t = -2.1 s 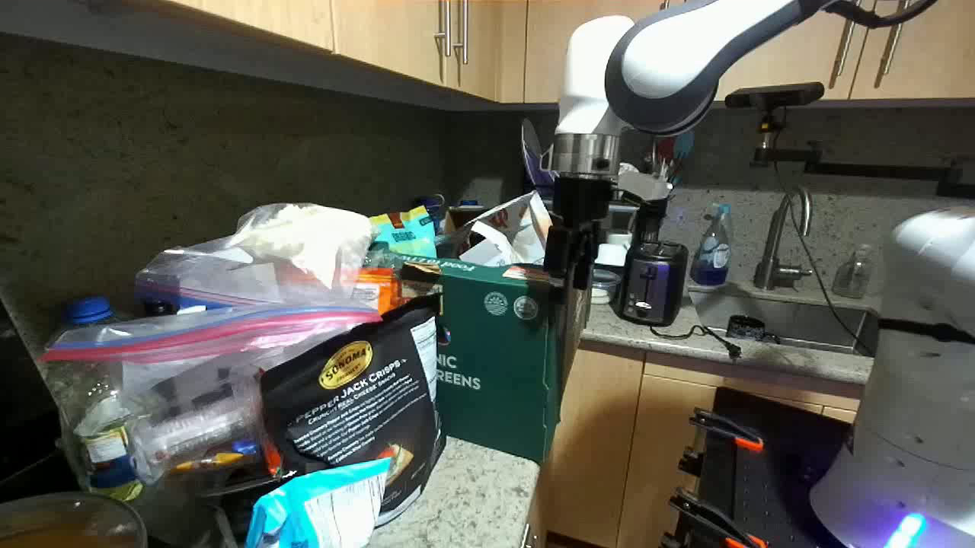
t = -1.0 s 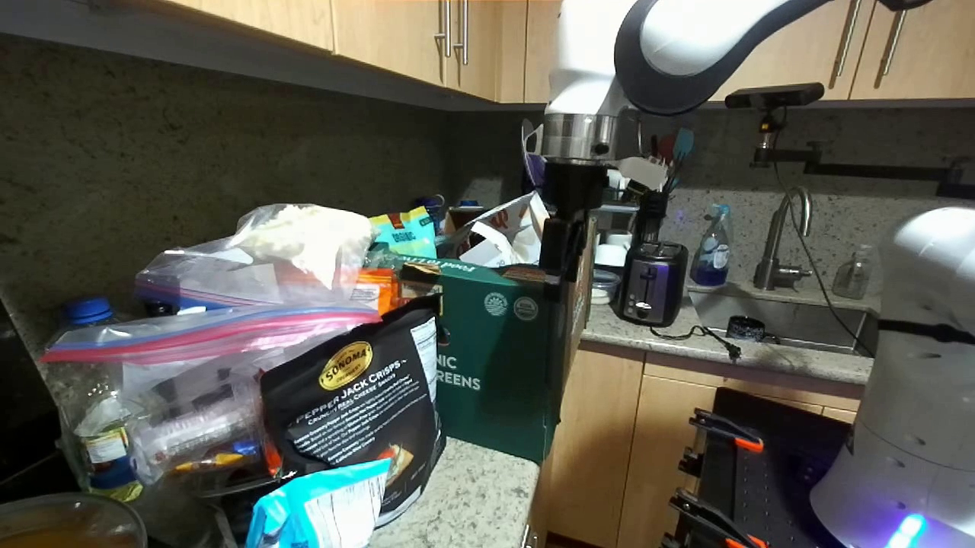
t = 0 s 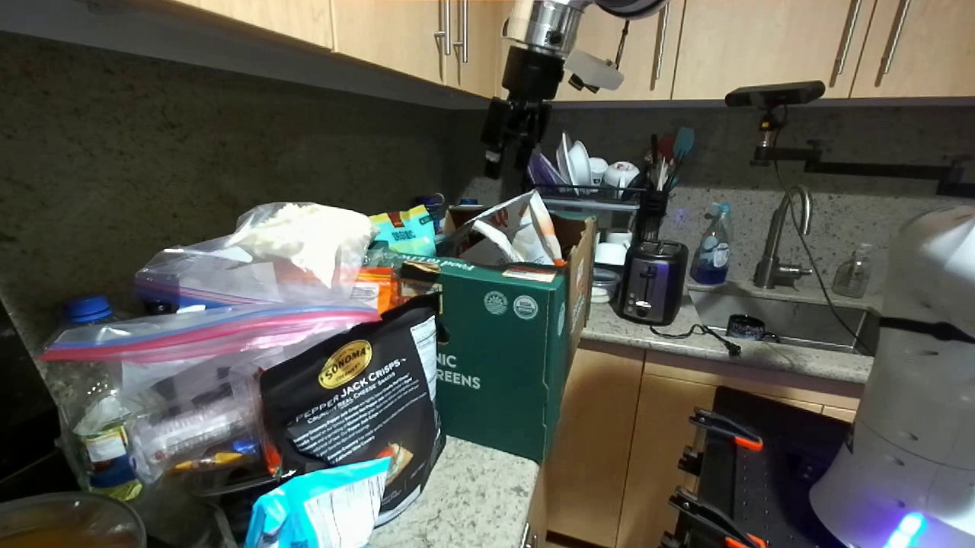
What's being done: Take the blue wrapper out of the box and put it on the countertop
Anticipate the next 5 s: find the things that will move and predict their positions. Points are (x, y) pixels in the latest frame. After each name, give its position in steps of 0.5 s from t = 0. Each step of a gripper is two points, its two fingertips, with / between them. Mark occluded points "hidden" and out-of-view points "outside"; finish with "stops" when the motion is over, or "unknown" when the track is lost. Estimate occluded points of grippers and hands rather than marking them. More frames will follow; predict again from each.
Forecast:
gripper: (518, 172)/(492, 179) (498, 163)/(470, 167) (458, 189)/(424, 191) (448, 202)/(412, 203) (453, 212)/(417, 214) (476, 233)/(442, 236) (484, 252)/(453, 258) (480, 276)/(451, 285) (481, 294)/(452, 303) (475, 302)/(457, 307) (463, 287)/(461, 287)

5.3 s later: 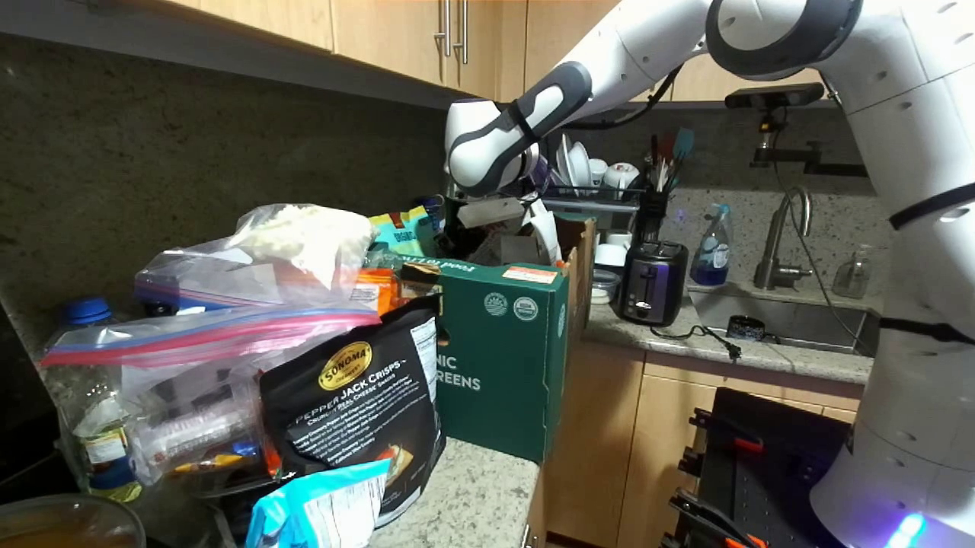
blue snack wrapper: hidden (461, 262) (454, 227) (459, 211) (464, 199) (461, 197) (445, 204) (415, 223) (398, 254) (404, 283) (411, 288)
gripper: (460, 268)/(459, 269) (461, 233)/(459, 233) (453, 193)/(451, 193) (449, 169)/(448, 170) (457, 168)/(456, 168) (458, 168)/(457, 168) (435, 162)/(435, 162) (407, 160)/(406, 160) (384, 218)/(383, 218) (394, 239)/(393, 239) (400, 233)/(399, 233)

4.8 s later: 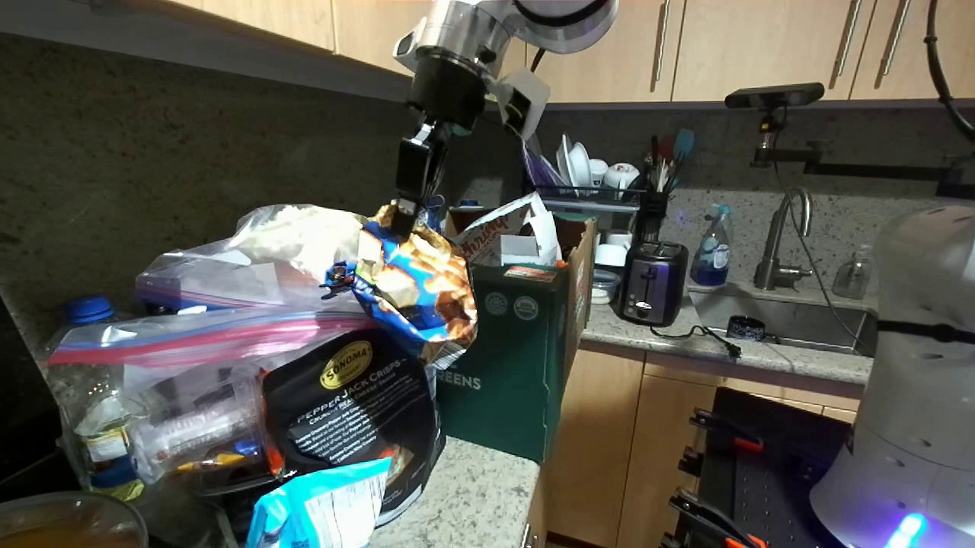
blue snack wrapper: (411, 286) (415, 306) (428, 360) (453, 415) (487, 455) (480, 468) (463, 481) (444, 496) (432, 504) stops
clear zip bag with pink seal: (203, 390) (202, 394) (197, 408) (194, 418) (201, 413) (201, 413) (201, 413) (199, 411) (195, 409) stops
gripper: (399, 233)/(399, 233) (400, 248)/(400, 248) (410, 297)/(410, 298) (437, 350)/(437, 350) (465, 383)/(464, 383) (464, 397)/(463, 397) (457, 415)/(456, 416) (437, 437)/(436, 438) (415, 463)/(414, 464) (405, 473)/(405, 474) (405, 456)/(393, 476)

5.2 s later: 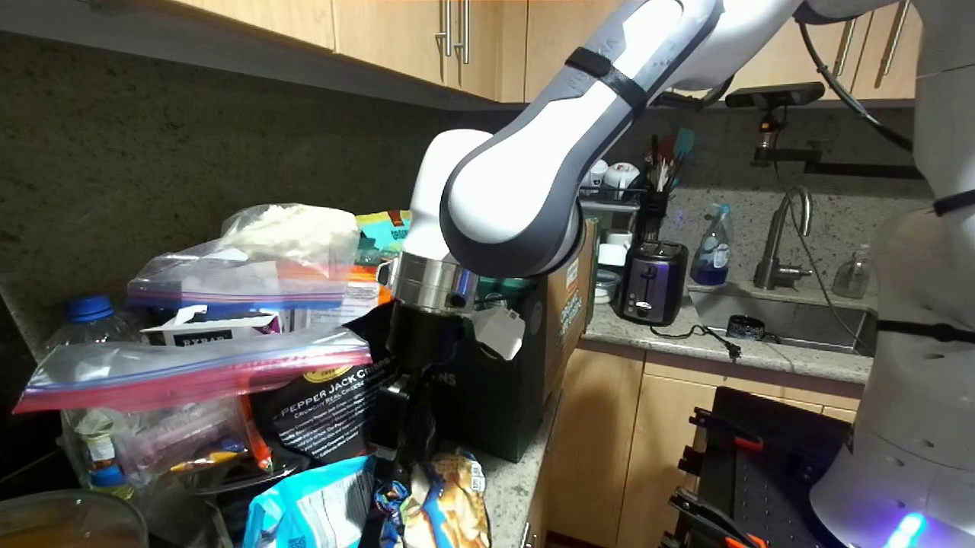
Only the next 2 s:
gripper: (404, 445)/(385, 473) (367, 409)/(337, 439) (347, 342)/(313, 364) (372, 294)/(340, 307) (404, 262)/(367, 274)

